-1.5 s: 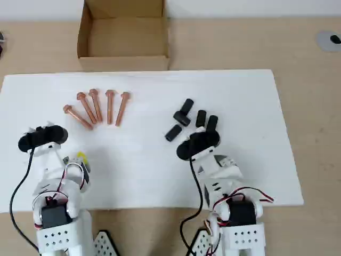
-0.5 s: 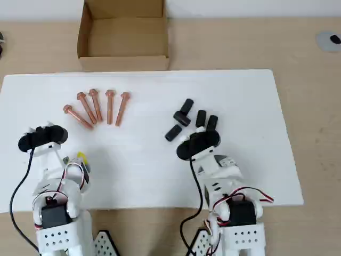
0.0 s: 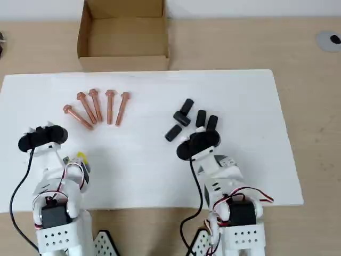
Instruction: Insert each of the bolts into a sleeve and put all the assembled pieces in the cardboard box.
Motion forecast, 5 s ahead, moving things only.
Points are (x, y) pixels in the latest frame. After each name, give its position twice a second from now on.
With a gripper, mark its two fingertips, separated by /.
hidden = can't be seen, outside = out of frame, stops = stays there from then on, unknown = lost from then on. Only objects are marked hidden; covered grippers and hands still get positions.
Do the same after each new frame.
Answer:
left gripper: (70, 156)/(79, 153) (70, 156)/(79, 153) (70, 156)/(79, 153) (70, 156)/(79, 153) (70, 157)/(81, 153) (66, 152)/(81, 148) (61, 140)/(75, 134) (58, 142)/(74, 124) (62, 135)/(76, 109) (66, 124)/(77, 96) (59, 122)/(68, 99)
right gripper: (204, 150)/(211, 148) (204, 150)/(211, 148) (204, 150)/(211, 148) (203, 150)/(211, 148) (206, 149)/(214, 147) (216, 143)/(224, 141) (229, 133)/(238, 131) (213, 129)/(221, 125) (207, 126)/(214, 121) stops

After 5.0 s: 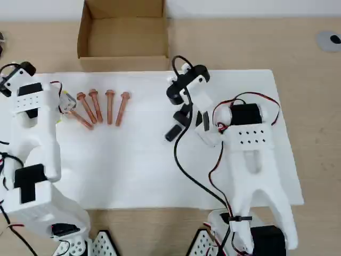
copper bolt: (78, 117) (78, 117) (78, 118) (78, 119) (76, 123) (68, 129) (66, 131) (65, 132) (61, 135) stops
copper bolt: (87, 108) (87, 108) (87, 108) (87, 108) (87, 110) (98, 108) (101, 107) stops
copper bolt: (96, 105) (96, 105) (96, 105) (96, 106) (95, 109) (106, 107) (109, 107) stops
left gripper: (59, 122)/(68, 99) (61, 121)/(72, 101) (63, 121)/(75, 103) (65, 121)/(79, 104) (64, 122)/(81, 104) (57, 121)/(71, 98) (51, 132)/(61, 112) (47, 130)/(56, 110) (51, 135)/(60, 125) (52, 136)/(59, 128) (53, 136)/(59, 130)
right gripper: (207, 126)/(214, 121) (207, 126)/(214, 121) (207, 126)/(214, 121) (207, 126)/(214, 121) (207, 126)/(214, 121) (207, 126)/(214, 121) (207, 127)/(214, 122) (207, 127)/(214, 122) (206, 128)/(214, 123) (204, 132)/(212, 126) (199, 138)/(209, 129)

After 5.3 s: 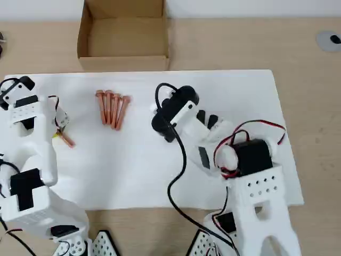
copper bolt: (62, 135) (51, 126) (50, 140) (50, 142) (51, 144) stops
left gripper: (54, 136)/(60, 130) (42, 124)/(48, 118) (40, 136)/(48, 131) (41, 137)/(49, 132) stops
right gripper: (196, 141)/(206, 131) (197, 139)/(209, 128) (176, 133)/(192, 121) (172, 131)/(189, 124) (168, 130)/(186, 127) (169, 132)/(188, 133) (168, 135)/(186, 136) (166, 134)/(183, 135) (166, 133)/(181, 136) (169, 133)/(181, 137) (170, 120)/(181, 123)

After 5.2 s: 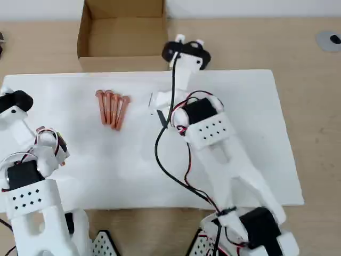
copper bolt: (51, 146) (45, 134) (56, 131) (85, 111) (101, 100) (118, 111) (130, 119) (125, 111) (124, 110) (128, 111) (132, 113)
black sleeve: hidden (156, 97) (147, 101) (154, 116) (152, 127) (150, 132) (149, 135) (147, 129) (143, 129) stops
left gripper: (43, 139)/(50, 134) (35, 127)/(44, 123) (48, 124)/(56, 120) (79, 106)/(88, 104) (95, 94)/(105, 94) (111, 105)/(121, 105) (122, 113)/(132, 112) (115, 106)/(126, 103) (115, 105)/(126, 102) (120, 107)/(130, 104) (124, 109)/(135, 107)
right gripper: (169, 111)/(180, 114) (151, 100)/(162, 97) (143, 106)/(153, 99) (149, 118)/(159, 111) (147, 130)/(157, 122) (146, 135)/(155, 127) (144, 137)/(154, 129) (141, 132)/(152, 124) (138, 132)/(148, 123) (137, 133)/(147, 124) (137, 134)/(147, 125)

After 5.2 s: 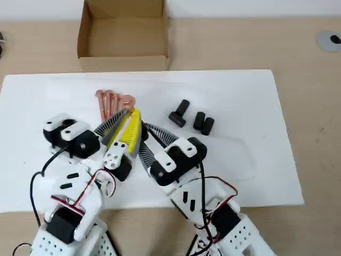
copper bolt: (134, 114) (136, 121) (133, 127) (136, 134) (144, 129) (153, 111) (147, 71) hidden hidden hidden hidden
black sleeve: (142, 132) (141, 133) (138, 135) (136, 139) hidden hidden hidden hidden hidden hidden hidden
left gripper: (126, 109)/(137, 109) (131, 117)/(140, 117) (128, 125)/(136, 124) (126, 133)/(138, 138) (83, 128)/(94, 127) (42, 130)/(52, 124) (51, 130)/(60, 126) (54, 132)/(63, 127) (54, 132)/(64, 127) stops
right gripper: (137, 134)/(147, 125) (137, 134)/(145, 125) (134, 137)/(142, 127) (131, 138)/(143, 129) (137, 132)/(150, 121) (147, 112)/(160, 102) (140, 72)/(154, 64) (135, 48)/(147, 42) (137, 34)/(147, 30) (140, 31)/(153, 27) (138, 24)/(153, 20)

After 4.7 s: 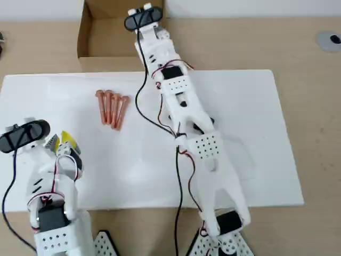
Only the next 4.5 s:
left gripper: (56, 134)/(63, 131) (56, 134)/(67, 128) (75, 154)/(95, 147) (64, 146)/(81, 140) (67, 136)/(84, 131) (69, 126)/(87, 122) stops
right gripper: (139, 29)/(152, 25) (138, 20)/(153, 16) (155, 43)/(172, 41) (163, 55)/(176, 45) (171, 86)/(183, 75) (178, 117)/(190, 105) (173, 117)/(184, 104) (168, 117)/(178, 104) (167, 113)/(179, 101) (168, 113)/(179, 102)

